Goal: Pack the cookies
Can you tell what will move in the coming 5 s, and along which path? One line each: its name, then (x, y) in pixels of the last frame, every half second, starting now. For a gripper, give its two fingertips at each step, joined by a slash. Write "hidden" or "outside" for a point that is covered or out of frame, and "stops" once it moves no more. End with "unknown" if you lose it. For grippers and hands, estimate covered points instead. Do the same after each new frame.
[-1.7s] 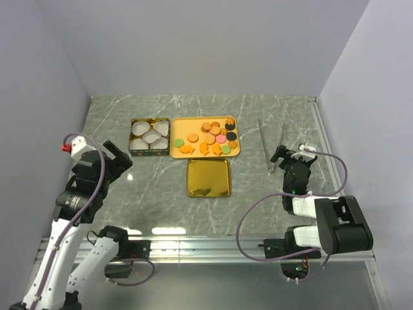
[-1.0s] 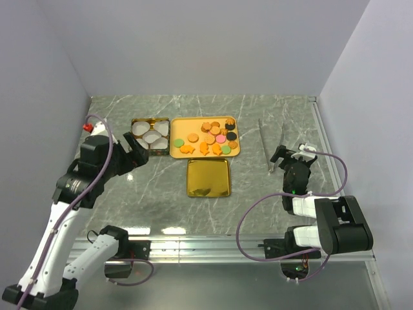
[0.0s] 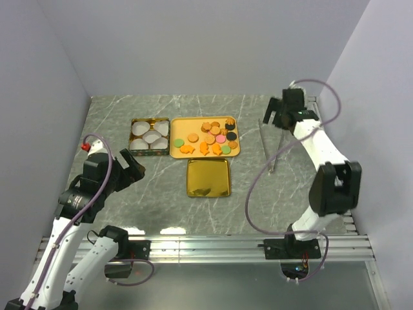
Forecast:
metal tongs: (271, 146) (271, 146) (271, 146) (272, 146) (275, 137) (268, 126) (247, 133) (230, 139) (223, 145) (222, 148) (222, 152)
robot's left gripper: (122, 179)/(143, 168) (120, 182)/(141, 171) (121, 183)/(142, 172) (121, 183)/(142, 172) (123, 181)/(144, 171) (128, 177)/(148, 167) (124, 172)/(145, 162) (117, 168)/(137, 158) stops
robot's right gripper: (268, 122)/(288, 127) (260, 153)/(279, 157) (262, 155)/(280, 161) (264, 150)/(278, 154) (269, 133)/(282, 137) (268, 132)/(281, 137) (241, 136)/(254, 137) (226, 146)/(238, 144) (222, 151)/(233, 148) (222, 153)/(232, 150) (221, 155)/(229, 153)

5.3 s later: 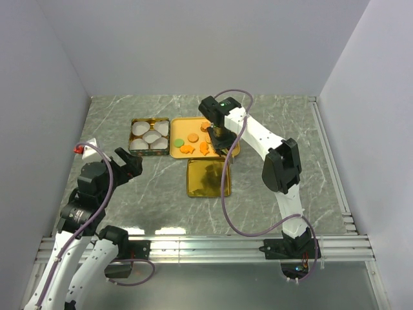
metal tongs: (222, 151) (216, 137) (186, 119) (170, 119) (158, 123) (156, 125) (152, 122) (153, 121) (167, 113) (204, 123) (216, 129)
orange fish-shaped cookie: (216, 149) (206, 136) (170, 115) (152, 115) (140, 118) (138, 120) (137, 133) stops
robot's left gripper: (120, 167)/(140, 158) (121, 167)/(141, 158) (122, 167)/(142, 158) (117, 167)/(136, 160) (108, 170)/(126, 162) (110, 172)/(128, 164) (110, 174)/(128, 166) (109, 176)/(127, 166) (107, 177)/(123, 166) stops
robot's right gripper: (222, 155)/(229, 153) (215, 142)/(222, 141) (186, 125)/(192, 125) (169, 124)/(174, 125) (156, 126)/(161, 128) (154, 130)/(159, 132) (152, 127)/(160, 129) (152, 126)/(160, 129) (164, 116)/(172, 118) (204, 126)/(213, 127) (215, 135)/(226, 134)

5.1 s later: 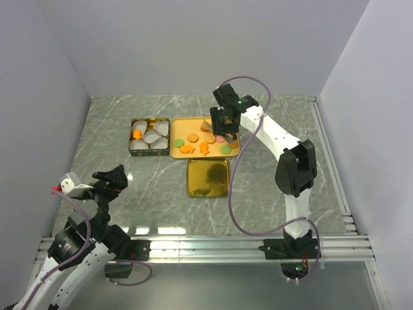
metal tongs: (217, 130) (213, 130) (211, 131) (211, 132) (203, 127) (182, 121) (177, 128) (176, 124) (176, 124) (179, 120) (197, 126)
orange flower-shaped cookie: (206, 126) hidden hidden (204, 126) (192, 119) (164, 112) (161, 123) (162, 122) (164, 129) stops
robot's right gripper: (216, 135)/(227, 134) (210, 131)/(222, 130) (209, 138)/(220, 136) (210, 137)/(218, 136) (203, 131)/(210, 130) (179, 125)/(184, 126) (177, 134)/(183, 135) (174, 128)/(183, 130) (174, 129)/(183, 131) (175, 123)/(184, 126) (195, 125)/(204, 127)

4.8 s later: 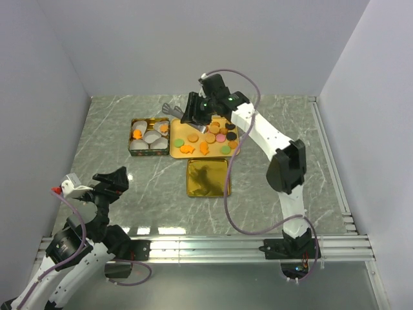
metal tongs: (183, 117) (212, 136) (218, 142) (218, 147) (212, 153) (208, 150) (208, 155) (205, 157) (205, 154) (200, 140) (178, 132)
orange fish-shaped cookie: (204, 149) (204, 149) (204, 149) (202, 149) (199, 149) (197, 150) (197, 150) (196, 149) (196, 145) (192, 130) (164, 122)
robot's right gripper: (182, 122)/(191, 124) (211, 141)/(221, 141) (221, 149)/(231, 148) (215, 153)/(225, 151) (211, 157)/(220, 155) (205, 154)/(214, 152) (206, 160)/(217, 158) (203, 162)/(213, 160) (205, 162)/(213, 161) (202, 144)/(209, 143) (177, 136)/(184, 135)

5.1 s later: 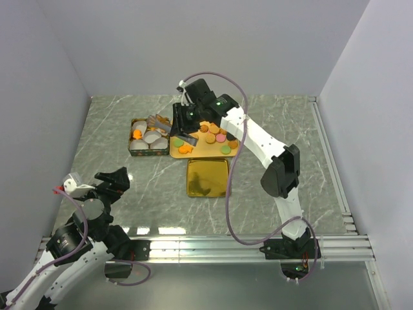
metal tongs: (172, 130) (165, 136) (164, 133) (163, 134) (164, 130) (185, 128) (203, 139) (205, 142) (201, 140) (199, 141) (199, 143)
orange fish-shaped cookie: (156, 121) (150, 130) (148, 132) (147, 138) stops
robot's right gripper: (171, 135)/(177, 135) (165, 141)/(171, 141) (163, 139)/(170, 139) (162, 139)/(171, 139) (164, 136)/(173, 136) (185, 131)/(194, 131) (204, 145)/(214, 143) (206, 147)/(217, 145) (199, 143)/(211, 140) (198, 148)/(210, 144) (199, 148)/(207, 146)

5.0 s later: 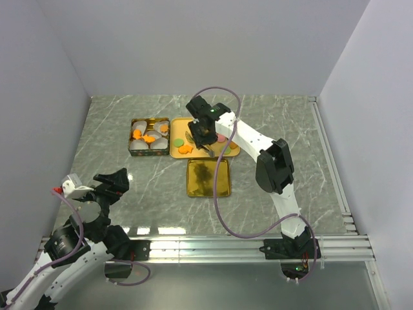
metal tongs: (199, 143) (196, 129) (176, 132) (161, 137) (157, 142) (154, 141) (153, 141) (157, 137) (192, 125) (215, 136) (221, 142)
round tan cookie: (192, 137) (186, 123) (160, 127) (141, 133) (140, 139) (138, 139) (139, 146) stops
robot's right gripper: (199, 148)/(207, 146) (194, 134)/(202, 132) (176, 136)/(183, 135) (161, 142)/(168, 141) (157, 148)/(163, 147) (153, 146)/(161, 145) (152, 147)/(162, 146) (154, 143)/(164, 142) (189, 129)/(198, 129) (215, 141)/(224, 140) (219, 148)/(229, 147)

